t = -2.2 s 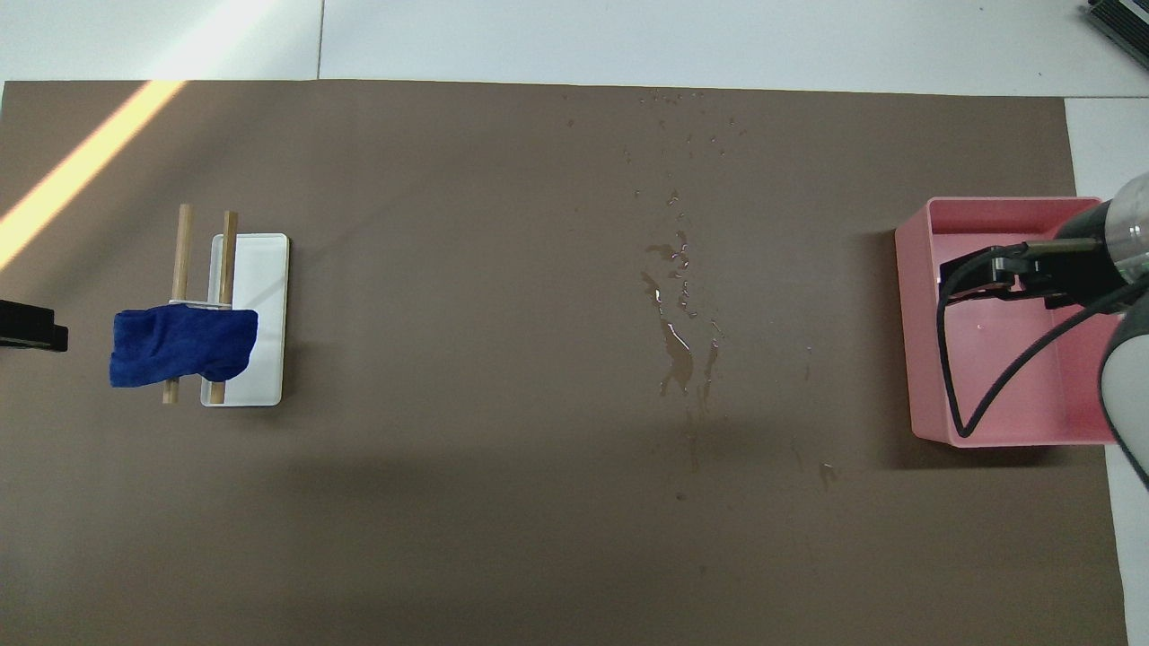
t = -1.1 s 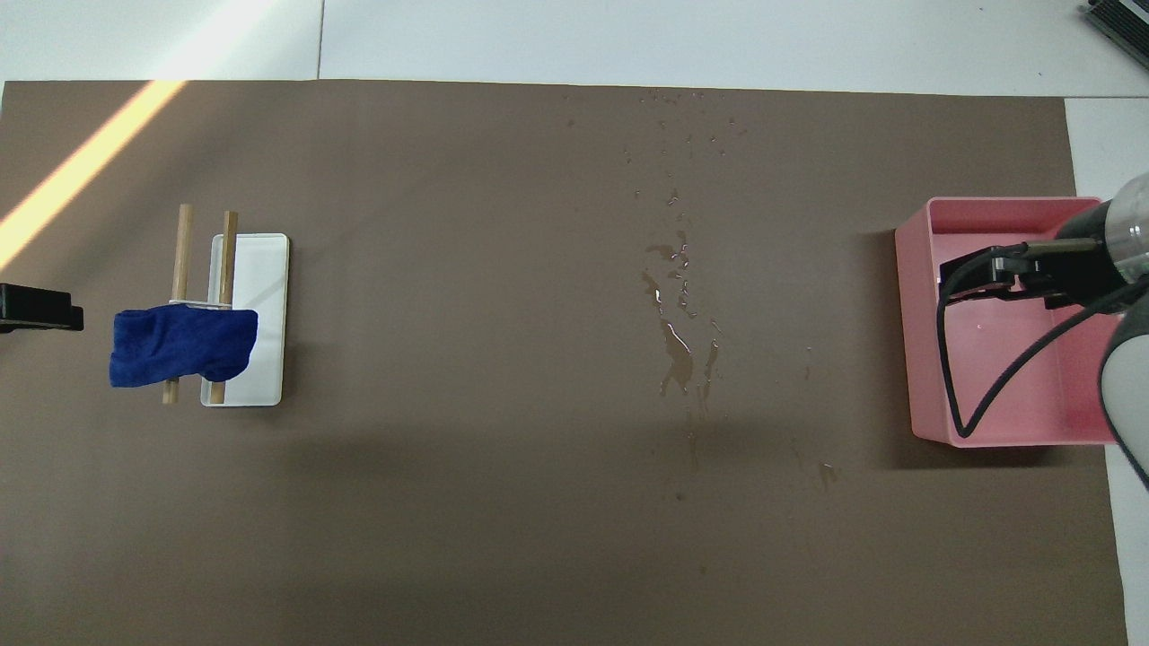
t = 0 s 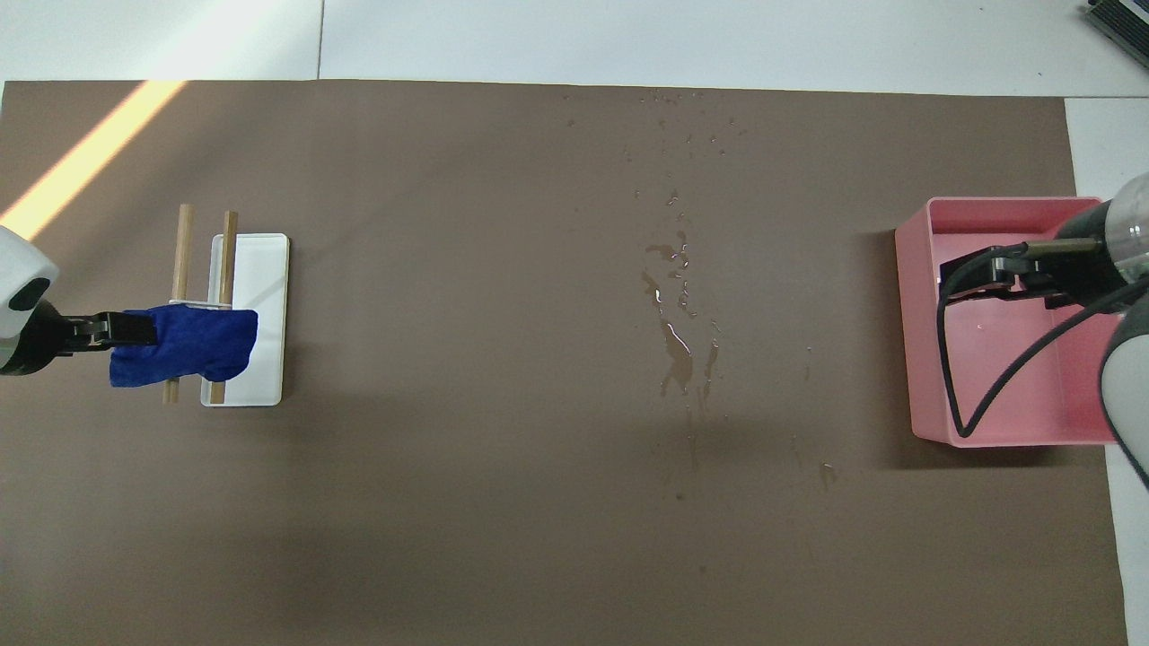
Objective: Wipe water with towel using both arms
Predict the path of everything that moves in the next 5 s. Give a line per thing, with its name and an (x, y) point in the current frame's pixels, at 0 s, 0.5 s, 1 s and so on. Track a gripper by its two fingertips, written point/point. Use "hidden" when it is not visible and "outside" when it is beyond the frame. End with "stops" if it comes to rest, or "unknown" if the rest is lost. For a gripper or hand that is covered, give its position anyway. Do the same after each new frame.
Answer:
blue towel: (183, 345) (183, 345) (184, 348) (183, 359) (204, 367) (312, 345) (465, 324) (571, 308) (617, 302) (626, 298) (637, 301)
robot's left gripper: (148, 333)/(67, 345) (163, 340)/(87, 350) (171, 342)/(148, 347) (150, 357)/(138, 361) (162, 345)/(150, 352) (288, 315)/(279, 325) (441, 294)/(437, 308) (540, 283)/(542, 298) (599, 279)/(605, 293) (617, 286)/(624, 300) (623, 291)/(630, 305)
robot's right gripper: (1045, 298)/(946, 295) (1045, 298)/(946, 295) (1045, 298)/(946, 295) (1045, 298)/(946, 295) (1045, 298)/(946, 295) (1034, 316)/(936, 312) (884, 345)/(804, 293) (748, 372)/(694, 288) (683, 369)/(648, 278) (670, 369)/(640, 278) (659, 350)/(637, 260)

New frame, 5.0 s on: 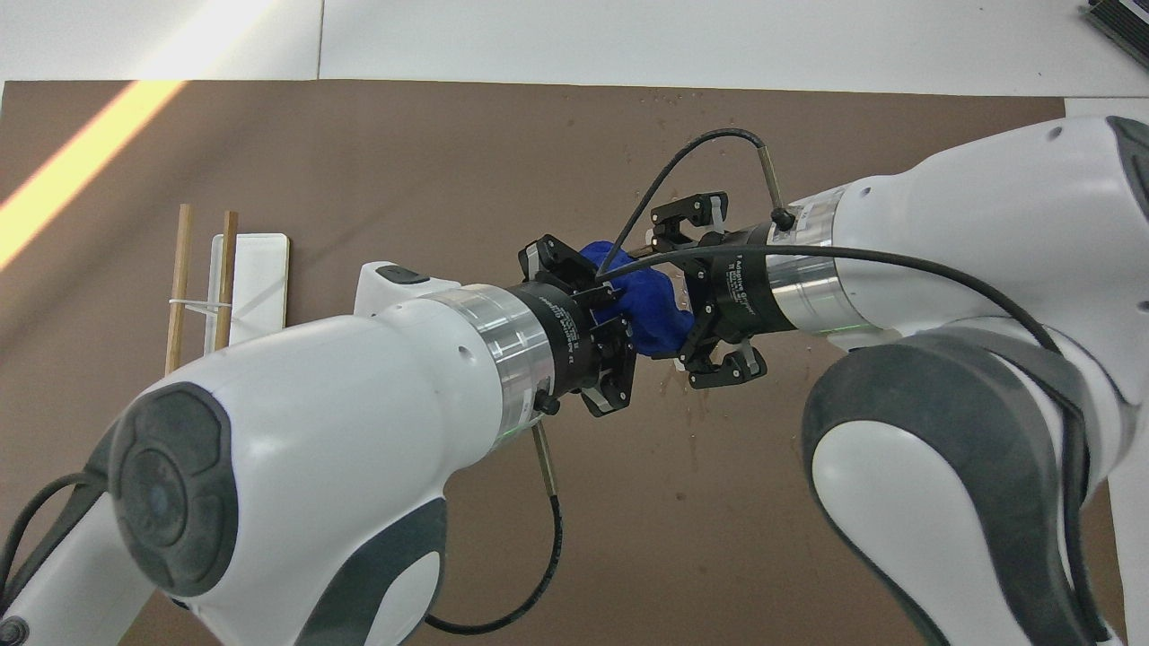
blue towel: (637, 301) (641, 294) (637, 284) (685, 234) (723, 182) (718, 148) (698, 147) (683, 170) (672, 202) (663, 237) (669, 303)
robot's left gripper: (623, 291)/(630, 305) (626, 292)/(633, 306) (614, 278)/(635, 326) (510, 261)/(536, 360) (396, 279)/(388, 377) (289, 308)/(246, 399) (201, 329)/(131, 404) (179, 339)/(98, 404) (165, 342)/(78, 402) (103, 352)/outside (86, 331)/outside
robot's right gripper: (659, 350)/(637, 260) (647, 307)/(643, 284) (651, 291)/(648, 271) (707, 241)/(705, 222) (754, 177)/(753, 158) (734, 144)/(733, 128) (722, 150)/(719, 137) (691, 181)/(688, 169) (693, 220)/(690, 208) (677, 253)/(673, 242) (687, 318)/(682, 307)

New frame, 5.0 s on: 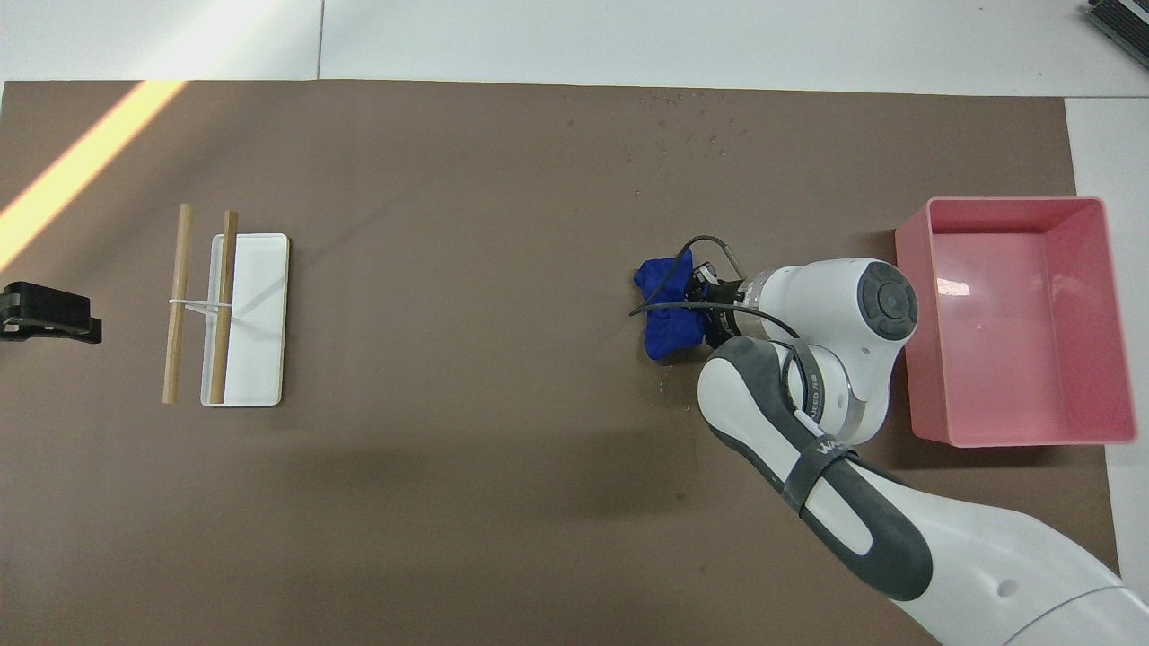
blue towel: (670, 305) (676, 352) (683, 382) (706, 388) (761, 366) (825, 341) (954, 319) (1009, 346) (1020, 391) stops
robot's left gripper: (88, 330)/outside (103, 327)/(4, 340) (105, 331)/(6, 339) (108, 331)/(9, 337) (109, 330)/(9, 336) (136, 327)/(36, 329) (142, 323)/(42, 324) stops
robot's right gripper: (688, 321)/(682, 310) (695, 366)/(688, 356) (699, 396)/(690, 387) (729, 394)/(719, 387) (770, 374)/(761, 367) (848, 332)/(837, 325) (982, 302)/(966, 297) (1075, 320)/(1059, 318) (1037, 379)/(1023, 378) (1077, 348)/(1009, 349) (1028, 310)/(948, 308)

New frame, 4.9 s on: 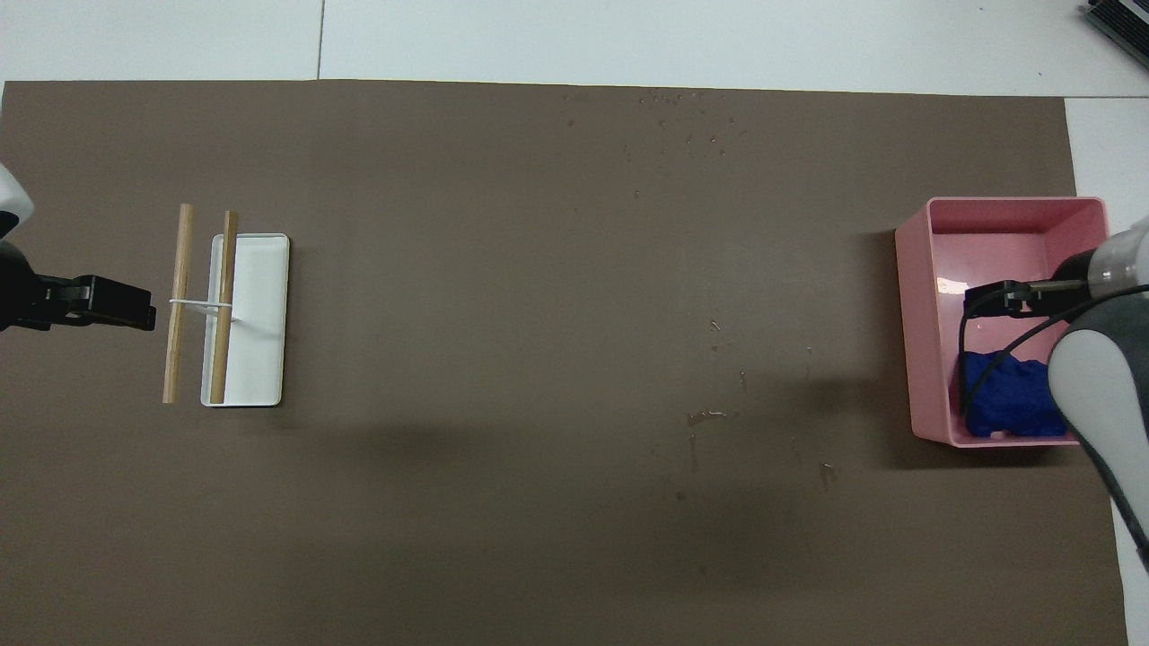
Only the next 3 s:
robot's right gripper: (1043, 310)/(963, 309) (972, 297)/(884, 288) (1015, 260)/(918, 246) (1045, 266)/(946, 250) (1071, 292)/(970, 272) (1055, 308)/(957, 290) (1050, 312)/(953, 295)

